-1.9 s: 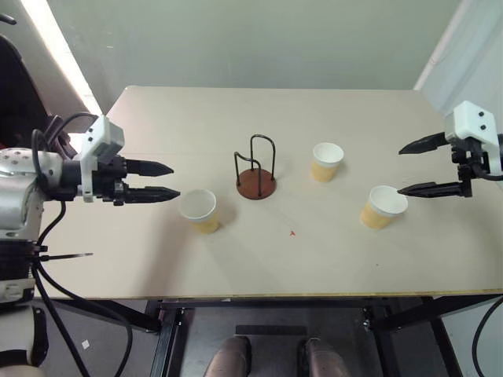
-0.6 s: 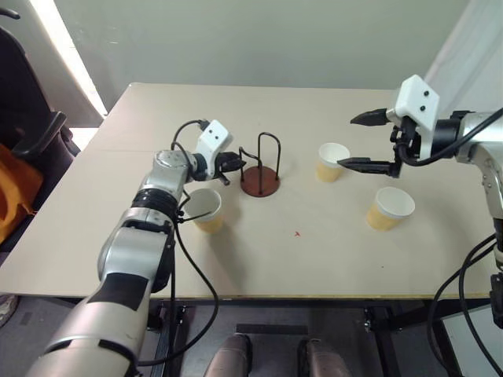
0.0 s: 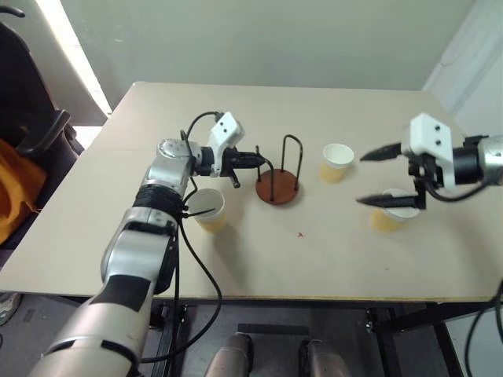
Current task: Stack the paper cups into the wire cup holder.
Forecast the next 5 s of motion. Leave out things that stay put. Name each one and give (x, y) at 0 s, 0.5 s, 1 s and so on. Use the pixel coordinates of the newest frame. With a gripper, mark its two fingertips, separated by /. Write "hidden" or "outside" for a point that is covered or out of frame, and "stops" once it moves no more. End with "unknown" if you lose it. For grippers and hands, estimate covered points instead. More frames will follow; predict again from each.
wire cup holder with wooden base: (279, 174) (310, 228) (309, 230) (308, 233) (308, 233) (308, 233) (308, 233) (308, 233) (301, 234) stops
yellow and white paper cup: (386, 207) (386, 207) (386, 207) (386, 207) (386, 207) (378, 187) (354, 162) (329, 195) (307, 220) (303, 225) (303, 225)
yellow and white paper cup: (333, 162) (333, 162) (331, 162) (328, 163) (328, 163) (328, 163) (328, 163) (328, 163) (323, 162) (321, 162) (323, 150)
yellow and white paper cup: (206, 210) (206, 210) (206, 210) (206, 210) (206, 210) (204, 212) (202, 213) (202, 213) (196, 213) stops
left gripper: (264, 159)/(266, 162) (299, 205)/(300, 210) (281, 191)/(283, 209) (262, 176)/(266, 208) (244, 172)/(249, 210) (226, 166)/(234, 205) (216, 165)/(227, 203) (213, 169)/(223, 207) (198, 149)/(214, 184) (201, 135)/(220, 171) (211, 145)/(228, 182)
right gripper: (360, 159)/(355, 200) (364, 185)/(365, 227) (382, 185)/(380, 224) (400, 185)/(395, 222) (391, 200)/(387, 224) (382, 188)/(376, 200) (365, 166)/(357, 179) (339, 200)/(337, 213) (330, 151)/(335, 182) (330, 151)/(332, 179) (333, 146)/(332, 166)

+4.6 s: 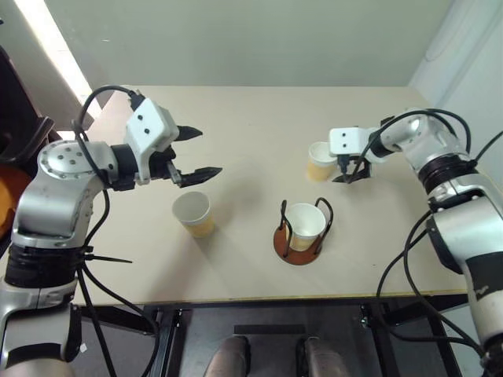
wire cup holder with wooden base: (299, 234) (299, 234) (299, 234) (299, 234) (299, 234) (299, 234) (299, 234) (299, 234) (301, 234) (307, 235) (310, 237)
yellow and white paper cup: (303, 225) (303, 225) (303, 225) (303, 225) (299, 226) (299, 226) (299, 226) (299, 226) (302, 227) (310, 228) (314, 229)
yellow and white paper cup: (321, 162) (324, 147) (326, 133) (320, 174) (312, 196) (301, 221) (301, 221) (301, 221) (304, 221) (311, 223) (316, 225)
yellow and white paper cup: (195, 213) (195, 213) (195, 213) (195, 213) (195, 213) (195, 213) (195, 213) (196, 213) (228, 195) (304, 139) (318, 176)
left gripper: (203, 133)/(222, 169) (213, 148)/(229, 186) (224, 163)/(236, 202) (235, 173)/(241, 214) (229, 181)/(233, 225) (219, 181)/(222, 225) (207, 196)/(207, 228) (202, 214)/(202, 231) (227, 203)/(229, 209) (294, 147)/(298, 159) (308, 180)/(306, 193)
right gripper: (330, 155)/(332, 181) (334, 144)/(332, 163) (338, 133)/(332, 145) (339, 177)/(334, 189) (325, 200)/(325, 210) (308, 203)/(327, 229) (304, 183)/(315, 219) (308, 172)/(303, 211) (335, 168)/(325, 208) (400, 165)/(387, 207) (408, 175)/(393, 222)

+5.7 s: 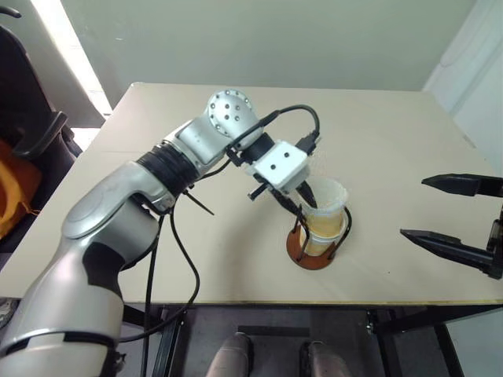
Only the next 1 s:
yellow and white paper cup: (325, 207) (319, 222) (316, 221)
left gripper: (316, 208)/(306, 220) (300, 176)/(283, 203) (188, 186)/(188, 212)
right gripper: (421, 181)/(400, 231) (407, 182)/(390, 226) (415, 168)/(405, 205)

